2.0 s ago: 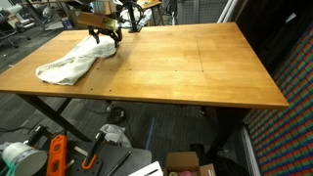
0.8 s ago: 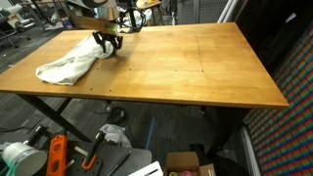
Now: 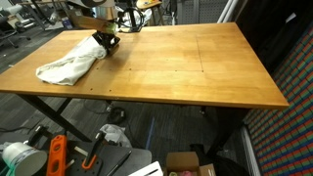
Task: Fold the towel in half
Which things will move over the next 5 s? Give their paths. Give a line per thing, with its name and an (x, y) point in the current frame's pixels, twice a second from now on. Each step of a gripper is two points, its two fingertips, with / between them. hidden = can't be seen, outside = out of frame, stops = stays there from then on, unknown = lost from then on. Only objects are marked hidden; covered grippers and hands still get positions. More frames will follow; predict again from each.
white towel: (74, 62) (75, 61) (76, 60) (76, 59) (76, 56) (76, 55) (76, 54) (75, 53) (75, 53) (75, 54) (74, 57)
gripper: (108, 54)/(108, 54) (104, 48)/(103, 48) (96, 43)/(95, 43) (85, 39)/(84, 39) (81, 28)/(80, 28) (79, 29)/(78, 28) (74, 27)/(74, 26) (74, 24)/(74, 23) (73, 26)/(72, 25) (70, 27)/(69, 26) (70, 29)/(66, 26)

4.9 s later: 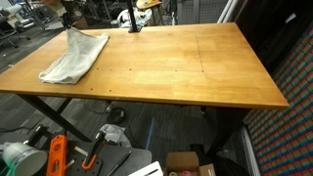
gripper: (69, 29)/(67, 27) (76, 30)/(66, 23) (93, 36)/(80, 29) (100, 37)/(89, 34) (97, 35)/(88, 33) (98, 36)/(91, 33) (103, 40)/(97, 35) (107, 41)/(102, 37) (109, 41)/(104, 38) (111, 40)/(107, 37) (115, 41)/(111, 38)

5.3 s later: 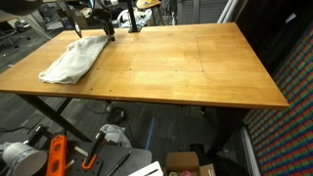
gripper: (114, 41)/(110, 38) (115, 41)/(110, 39) (115, 41)/(110, 39) (115, 40)/(111, 38) (113, 42)/(108, 41) (113, 38)/(106, 35) (108, 37)/(101, 34) (109, 38)/(102, 34) (110, 44)/(103, 41) stops

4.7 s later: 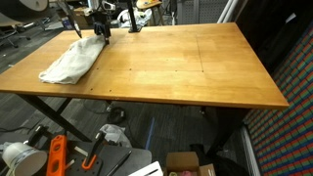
gripper: (108, 45)/(101, 43) (110, 44)/(104, 42) (111, 43)/(105, 43) (111, 40)/(105, 39) (112, 38)/(106, 37) (112, 37)/(106, 36) (113, 37)/(108, 36) (113, 37)/(108, 36) (111, 37)/(107, 35) (113, 36)/(109, 33) (116, 34)/(112, 31)

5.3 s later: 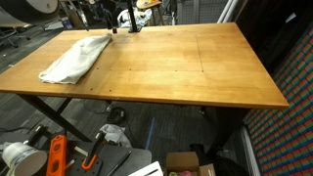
gripper: (116, 33)/(111, 30) (113, 29)/(102, 26) (111, 35)/(99, 33) (111, 39)/(106, 39) (106, 42)/(103, 42) (99, 42)/(96, 42) (91, 48)/(88, 47) (88, 52)/(84, 52) (79, 48)/(75, 48) (78, 43)/(75, 43) (67, 34)/(64, 33)

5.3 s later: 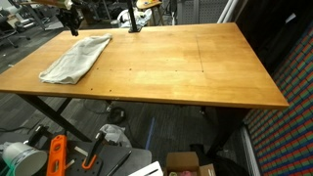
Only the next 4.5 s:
gripper: (77, 36)/(75, 35) (88, 42)/(86, 42) (92, 45)/(89, 45) (98, 46)/(96, 46) (101, 46)/(99, 46) (103, 46)/(101, 46) (106, 46)/(104, 46) (108, 46)/(106, 45) (111, 45)/(109, 45) (112, 45)/(110, 44)

